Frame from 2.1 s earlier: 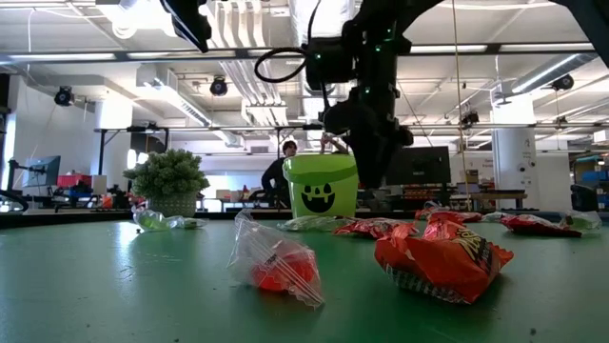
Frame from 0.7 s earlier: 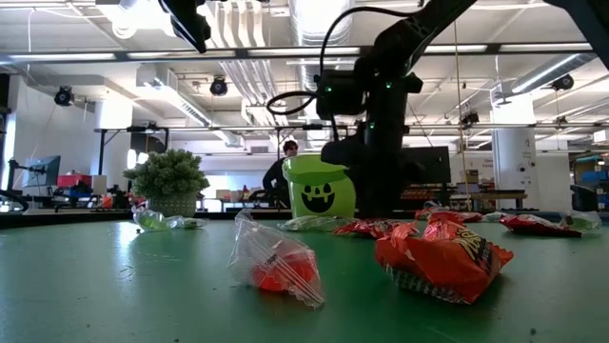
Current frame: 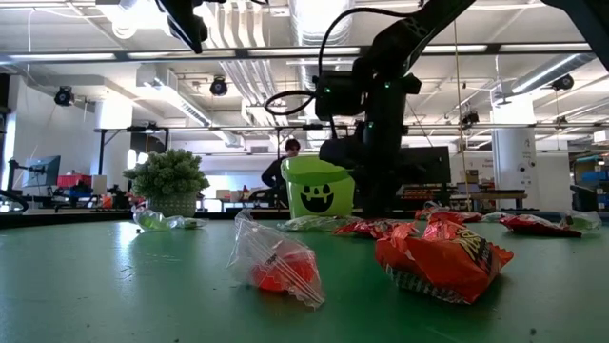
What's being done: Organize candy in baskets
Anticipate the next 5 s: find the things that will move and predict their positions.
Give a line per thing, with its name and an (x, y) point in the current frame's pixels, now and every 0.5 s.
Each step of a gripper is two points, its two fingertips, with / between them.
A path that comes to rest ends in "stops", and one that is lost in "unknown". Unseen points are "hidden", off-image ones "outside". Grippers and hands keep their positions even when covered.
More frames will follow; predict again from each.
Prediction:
red candy packet: (371, 227) (371, 227) (371, 227) (371, 227) (371, 227) (371, 227) (371, 228) (371, 229) (373, 229) (406, 197) (394, 225)
robot's left gripper: (197, 51)/(195, 43) (197, 51)/(194, 43) (197, 51)/(195, 43) (197, 51)/(195, 43) (199, 51)/(197, 43) (197, 51)/(196, 43) (196, 51)/(196, 43) (197, 51)/(197, 42) (197, 51)/(197, 42) (186, 48)/(185, 39) (186, 38)/(184, 27)
robot's right gripper: (390, 257)/(390, 257) (386, 182)/(386, 182) (371, 160)/(373, 161) (376, 192)/(387, 194) (391, 198)/(399, 194) (386, 217)/(393, 208) (400, 225)/(404, 213) (401, 227)/(403, 216) (411, 228)/(411, 228) (410, 173)/(410, 173) (405, 109)/(405, 109)

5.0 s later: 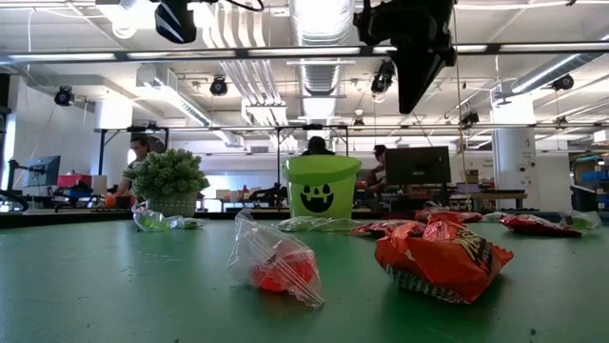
robot's left gripper: (186, 38)/(184, 27) (181, 36)/(180, 28) (175, 25)/(173, 16) (161, 5)/outside (161, 4)/outside (161, 4)/outside (159, 2)/outside outside stops
robot's right gripper: (405, 109)/(405, 109) (406, 129)/(408, 129) (399, 181)/(406, 181) (383, 184)/(393, 186) (404, 217)/(412, 215) (407, 228)/(415, 226) (417, 263)/(422, 259) (397, 220)/(398, 220) (374, 133)/(377, 134) (373, 126)/(376, 127) (381, 124)/(388, 129)

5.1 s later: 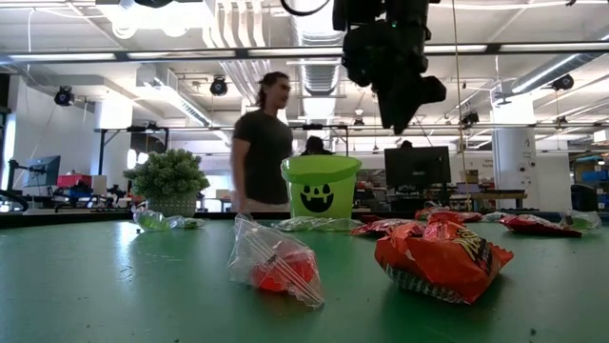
red candy packet: (391, 226) (391, 226) (391, 226) (391, 226) (390, 226) (387, 225) (384, 225) (372, 205) (353, 171) (331, 129) (295, 55)
green candy in clear wrapper: (316, 224) (316, 224) (316, 224) (316, 224) (315, 224) (310, 224) (305, 224) (302, 224) (299, 225) stops
robot's right gripper: (389, 124)/(399, 130) (407, 130)/(422, 138) (393, 167)/(413, 173) (382, 185)/(406, 191) (389, 216)/(412, 221) (387, 225)/(410, 232) (392, 262)/(408, 265) (387, 254)/(387, 254) (384, 196)/(384, 196) (330, 120)/(330, 120) (296, 51)/(296, 51)

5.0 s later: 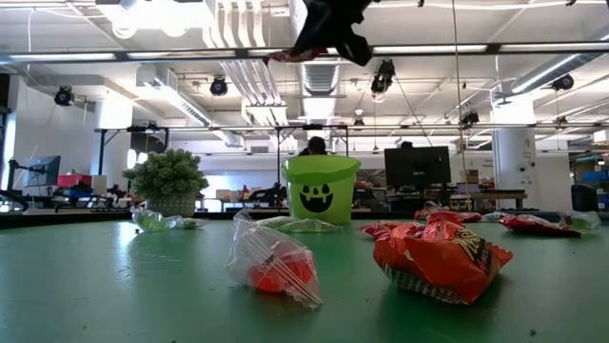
red candy packet: (295, 55) (282, 12) hidden hidden hidden hidden hidden hidden hidden hidden hidden
robot's right gripper: (296, 51)/(296, 51) outside outside outside outside outside outside outside outside outside outside/(308, 1)

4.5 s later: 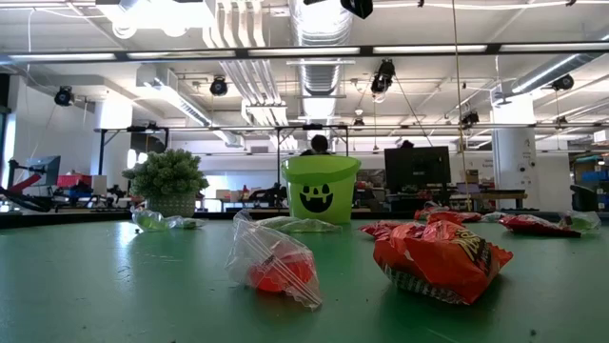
robot's right gripper: outside outside/(308, 1) outside/(301, 7) (297, 33)/(302, 41) (358, 85)/(369, 92) (399, 153)/(420, 149) (431, 192)/(454, 186) (441, 204)/(460, 196) (449, 222)/(468, 213) (454, 230)/(471, 221) (463, 241)/(469, 238)

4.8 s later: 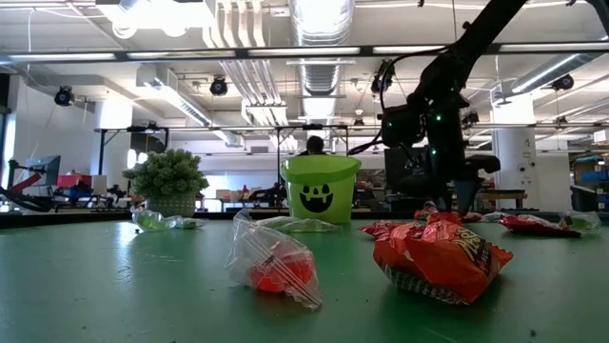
red candy packet: (456, 217) (455, 195) (453, 173) (410, 115) (356, 49) hidden hidden hidden hidden hidden hidden
robot's right gripper: (457, 234)/(470, 228) (465, 234)/(465, 234) (453, 179)/(453, 179) (426, 112)/(426, 112) (357, 37)/(357, 37) outside outside outside outside outside outside

